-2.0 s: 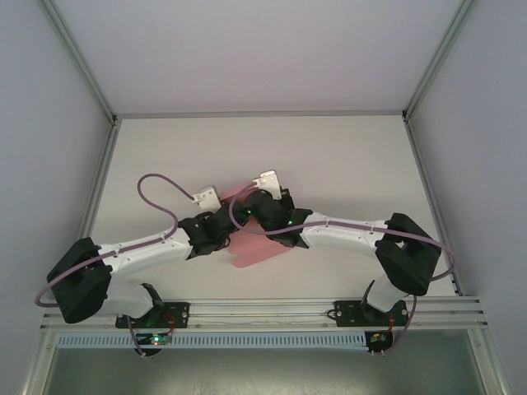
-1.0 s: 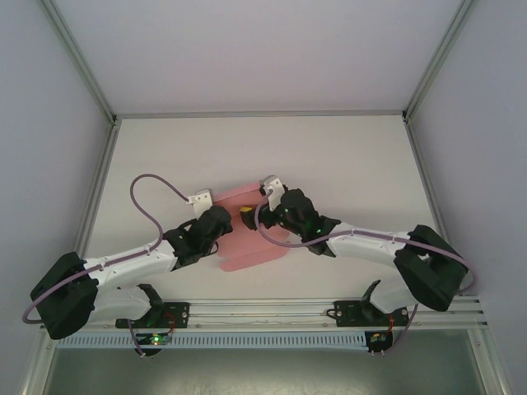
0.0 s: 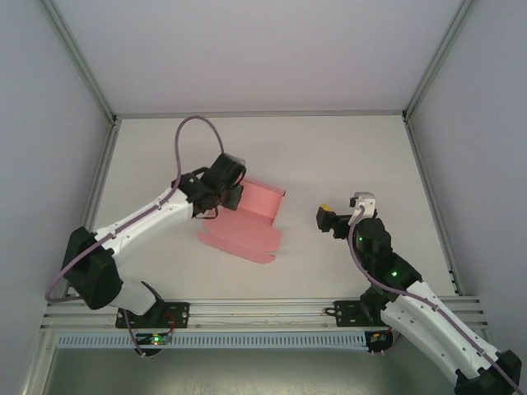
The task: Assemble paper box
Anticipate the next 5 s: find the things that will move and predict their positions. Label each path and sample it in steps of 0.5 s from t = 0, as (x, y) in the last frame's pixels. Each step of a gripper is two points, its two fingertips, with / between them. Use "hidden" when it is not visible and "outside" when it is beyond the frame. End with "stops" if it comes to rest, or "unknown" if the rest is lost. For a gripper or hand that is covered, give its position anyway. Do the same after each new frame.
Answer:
pink paper box: (246, 219) (242, 229) (247, 226) (253, 222) (257, 220) (257, 220) (256, 219) (255, 214) (254, 201) stops
robot's left gripper: (231, 188)/(232, 189) (243, 201)/(243, 202) (254, 204)/(254, 205) (260, 194)/(263, 207) (258, 174)/(270, 202) (187, 182)/(222, 186) (170, 213)/(204, 211) (170, 215)/(203, 213) (175, 213)/(207, 210) (185, 210)/(217, 209) (198, 195)/(227, 196)
robot's right gripper: (324, 204)/(353, 203) (324, 206)/(354, 205) (325, 207)/(355, 206) (325, 209)/(355, 207) (314, 212)/(342, 207) (268, 194)/(288, 175) (249, 208)/(256, 194) (259, 201)/(261, 199) (277, 204)/(278, 203) (272, 214)/(289, 211) (282, 187)/(309, 176)

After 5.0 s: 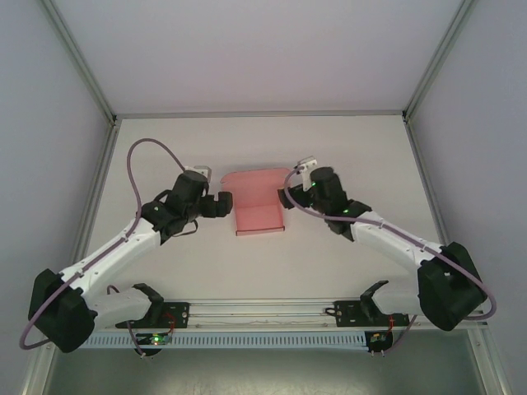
pink paper box: (258, 201) (258, 201) (258, 201) (256, 197) (254, 194) (258, 192) (259, 200) (263, 210) (261, 212) stops
robot's left gripper: (198, 194)/(227, 195) (220, 174)/(241, 184) (229, 183)/(240, 191) (231, 186)/(231, 186) (230, 178)/(231, 178) (235, 177)/(235, 177) (237, 183)/(238, 182) (237, 202)/(242, 203) (218, 205)/(247, 206) (219, 202)/(250, 203) (216, 199)/(244, 191)
robot's right gripper: (282, 187)/(308, 175) (276, 178)/(287, 161) (280, 185)/(284, 178) (282, 180)/(282, 180) (280, 180)/(280, 180) (279, 174)/(279, 174) (279, 185)/(280, 185) (283, 200)/(284, 200) (284, 205)/(284, 205) (283, 208)/(283, 208) (281, 211)/(281, 211)

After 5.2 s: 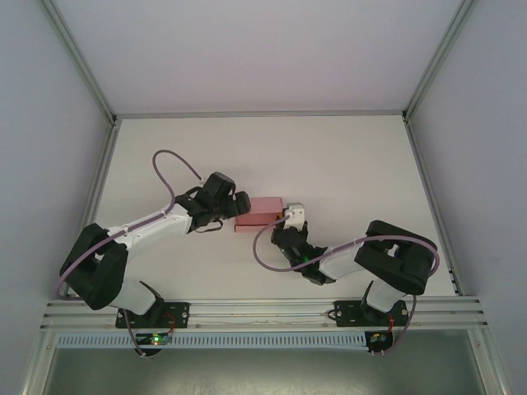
pink paper box: (259, 214) (260, 214) (261, 215) (261, 215) (261, 216) (261, 215) (261, 214) (263, 214) (269, 212) (271, 214) (270, 218)
robot's left gripper: (221, 208)/(245, 201) (229, 212)/(245, 206) (235, 212)/(246, 208) (241, 208)/(245, 207) (241, 209)/(242, 208) (240, 209)/(240, 209) (240, 209)/(240, 209) (230, 211)/(243, 203) (239, 201)/(262, 220) (245, 212)/(261, 240) (247, 208)/(260, 235)
robot's right gripper: (281, 214)/(281, 214) (279, 222)/(284, 221) (287, 240)/(306, 235) (294, 232)/(320, 227) (292, 216)/(317, 216) (274, 214)/(296, 215) (272, 205)/(284, 210) (275, 202)/(282, 205) (283, 201)/(290, 206) (278, 209)/(283, 215) (278, 211)/(283, 218)

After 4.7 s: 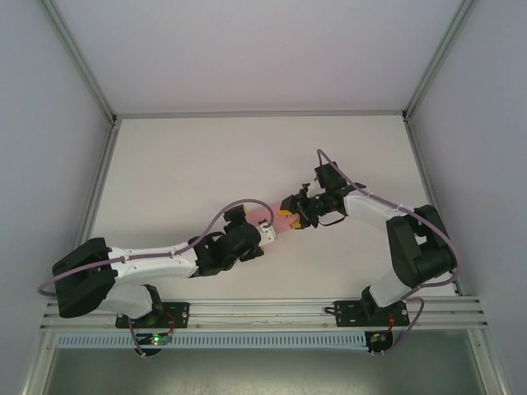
pink paper box: (271, 219) (270, 217) (271, 216) (268, 222) (265, 226) (260, 226) (257, 230) (257, 230) (257, 230) (255, 229) (254, 227)
robot's left gripper: (246, 210)/(259, 237) (248, 209)/(260, 236) (249, 212)/(258, 232) (250, 214)/(257, 228) (250, 224)/(255, 238) (244, 222)/(248, 236) stops
robot's right gripper: (277, 212)/(283, 219) (278, 209)/(283, 217) (277, 208)/(282, 216) (277, 201)/(287, 218) (302, 174)/(322, 187) (285, 194)/(307, 186) (278, 217)/(293, 203) (278, 215)/(286, 207) (280, 213)/(280, 213) (277, 212)/(277, 212) (272, 209)/(272, 209)

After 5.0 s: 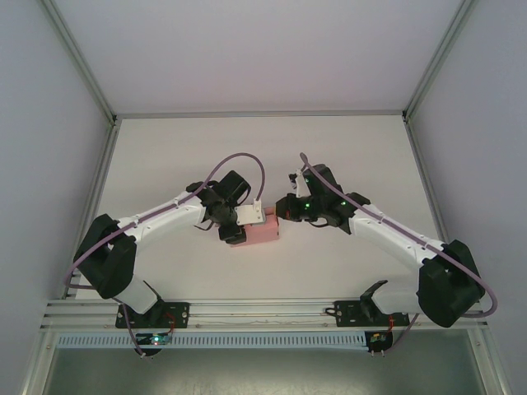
robot's left gripper: (242, 222)/(244, 236) (242, 221)/(245, 235) (244, 218)/(247, 235) (246, 203)/(254, 233) (212, 195)/(239, 214) (211, 210)/(231, 220) (224, 219)/(226, 220) (228, 221)/(228, 221) (228, 221)/(228, 221) (227, 223)/(227, 223) (228, 226)/(228, 226)
robot's right gripper: (272, 209)/(272, 209) (274, 210)/(274, 210) (277, 212)/(277, 212) (278, 212)/(278, 212) (279, 213)/(279, 213) (278, 214)/(278, 214) (278, 214)/(278, 214) (277, 215)/(278, 215) (276, 217)/(277, 217) stops

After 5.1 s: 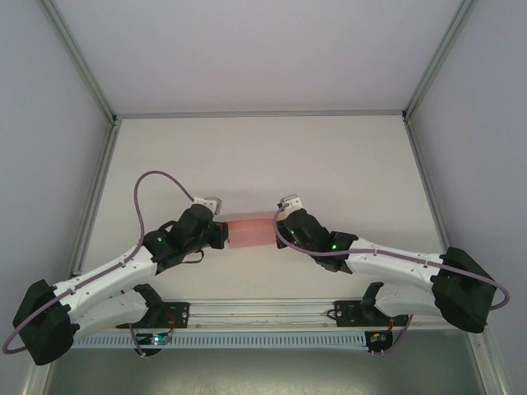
robot's left gripper: (228, 227)/(228, 227) (234, 229)/(234, 229) (234, 230)/(234, 230) (234, 230)/(235, 230) (220, 237)/(242, 243) (210, 225)/(238, 222) (213, 226)/(236, 219) (221, 225)/(232, 220) stops
robot's right gripper: (275, 221)/(275, 221) (264, 232)/(289, 222) (278, 211)/(305, 210) (280, 218)/(306, 219) (278, 221)/(303, 223) (278, 222)/(301, 224) (275, 221)/(299, 221) (272, 220)/(294, 219) (270, 219)/(281, 216) (272, 218)/(274, 217) (269, 219)/(274, 217)

